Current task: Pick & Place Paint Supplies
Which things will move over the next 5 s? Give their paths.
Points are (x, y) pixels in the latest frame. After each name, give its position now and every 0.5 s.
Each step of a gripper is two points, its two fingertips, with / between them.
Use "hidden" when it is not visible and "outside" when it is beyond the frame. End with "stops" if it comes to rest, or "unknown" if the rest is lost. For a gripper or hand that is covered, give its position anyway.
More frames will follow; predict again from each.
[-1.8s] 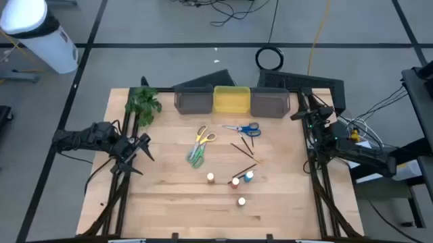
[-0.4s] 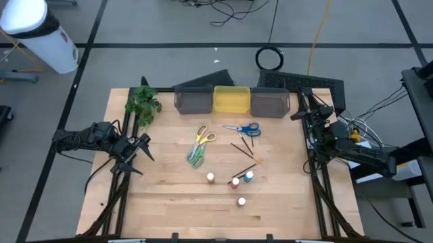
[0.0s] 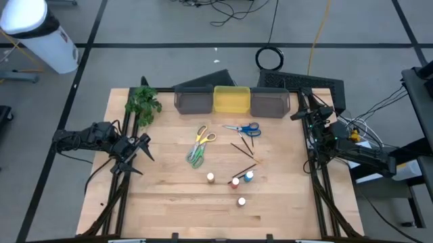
robot's left gripper: (154, 162)/(143, 175) (154, 162)/(143, 175) (154, 162)/(143, 175) (154, 162)/(143, 175) (154, 162)/(143, 175) (154, 162)/(143, 175) (154, 162)/(143, 175) (152, 162)/(141, 176) (147, 152)/(137, 168) (165, 121)/(166, 135) (198, 127)/(203, 139)

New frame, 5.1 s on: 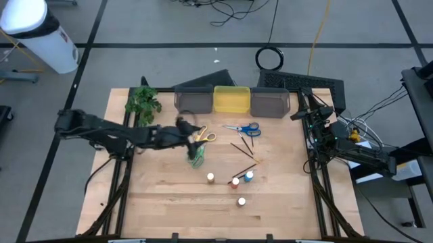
yellow-handled scissors: (202, 140) (202, 140) (210, 140) (214, 140) (212, 141) (211, 141) (209, 141) (209, 141) (209, 141) (209, 140) (209, 138)
green-handled scissors: (198, 154) (198, 154) (204, 153) (209, 153) (208, 155) stops
robot's left gripper: (203, 129)/(208, 141) (207, 132)/(213, 143) (206, 134)/(212, 144) (208, 135)/(213, 144) (215, 136)/(219, 144) (217, 139)/(220, 145) (216, 138)/(220, 145) (217, 137)/(219, 143) (215, 136)/(219, 143) (215, 137)/(217, 142) (216, 139)/(217, 140)

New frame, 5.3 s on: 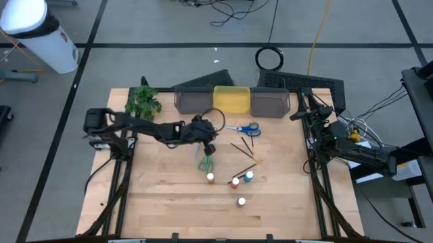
yellow-handled scissors: (208, 136) (216, 134) (216, 151) (216, 158) (219, 158) (221, 157) (230, 156) (235, 155) (228, 143) (217, 123) (207, 109)
robot's left gripper: (218, 132)/(219, 134) (224, 142)/(224, 144) (215, 167)/(214, 168) (216, 175)/(214, 176) (221, 178)/(220, 180) (222, 174)/(222, 176) (236, 174)/(235, 176) (241, 163)/(241, 164) (243, 157)/(242, 159) (225, 127)/(225, 128) (212, 94)/(213, 95)
robot's right gripper: (300, 97)/(307, 96) (300, 97)/(307, 96) (300, 97)/(307, 96) (302, 95)/(309, 94) (285, 106)/(288, 105) (274, 120)/(273, 116) (240, 133)/(240, 133) (234, 148)/(234, 148) (232, 150)/(232, 150) (248, 133)/(248, 132) (250, 122)/(250, 122)

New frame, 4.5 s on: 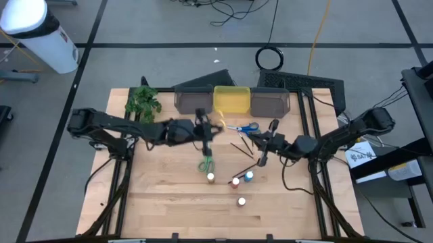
yellow-handled scissors: (217, 123) (207, 109) (198, 95) (198, 100) stops
robot's left gripper: (225, 127)/(225, 128) (212, 94)/(213, 95) (207, 97)/(207, 98) (204, 99)/(204, 102) (200, 93)/(202, 101) (202, 110)/(199, 119) (201, 121)/(199, 130) stops
robot's right gripper: (248, 133)/(248, 132) (250, 122)/(250, 122) (252, 110)/(252, 110) (256, 104)/(256, 104) (256, 103)/(256, 103) (248, 115)/(248, 115) (245, 135)/(248, 128) (252, 136)/(254, 128) (252, 139)/(253, 132) (254, 139)/(255, 135) (255, 136)/(255, 135)

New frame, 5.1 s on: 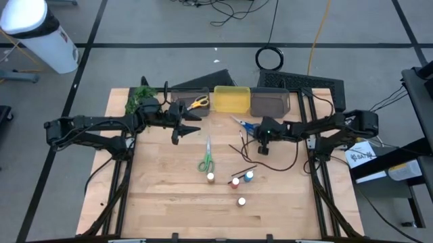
blue-handled scissors: (249, 127) (240, 127) (237, 128) (231, 132) (225, 136) (224, 136) (224, 135) (213, 108) (204, 105) (196, 102) (193, 103)
robot's left gripper: (202, 120)/(200, 129) (203, 123)/(201, 132) (204, 127)/(203, 136) (209, 125)/(211, 135) (213, 130)/(216, 141) (214, 132)/(217, 140) (216, 132)/(216, 133) (206, 109)/(206, 109) (192, 103)/(192, 104) (189, 104)/(189, 104) (186, 104)/(190, 106)
robot's right gripper: (254, 135)/(254, 134) (246, 137)/(246, 136) (243, 138)/(243, 137) (237, 143)/(237, 142) (231, 145)/(231, 144) (232, 143)/(232, 142) (232, 143)/(232, 142) (232, 142)/(232, 139) stops

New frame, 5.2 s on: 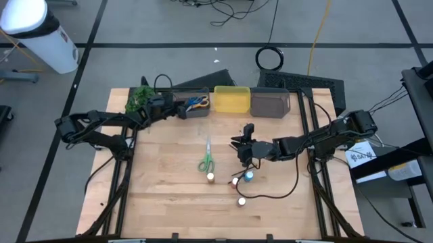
robot's left gripper: (186, 101)/(191, 104) (185, 107)/(189, 111) (170, 116)/(175, 118) (170, 115)/(175, 117) (175, 114)/(180, 116) (177, 113)/(181, 115) (173, 112)/(178, 114) (174, 111)/(179, 113) (175, 106)/(181, 108) (190, 109)/(193, 112) (200, 127)/(201, 132)

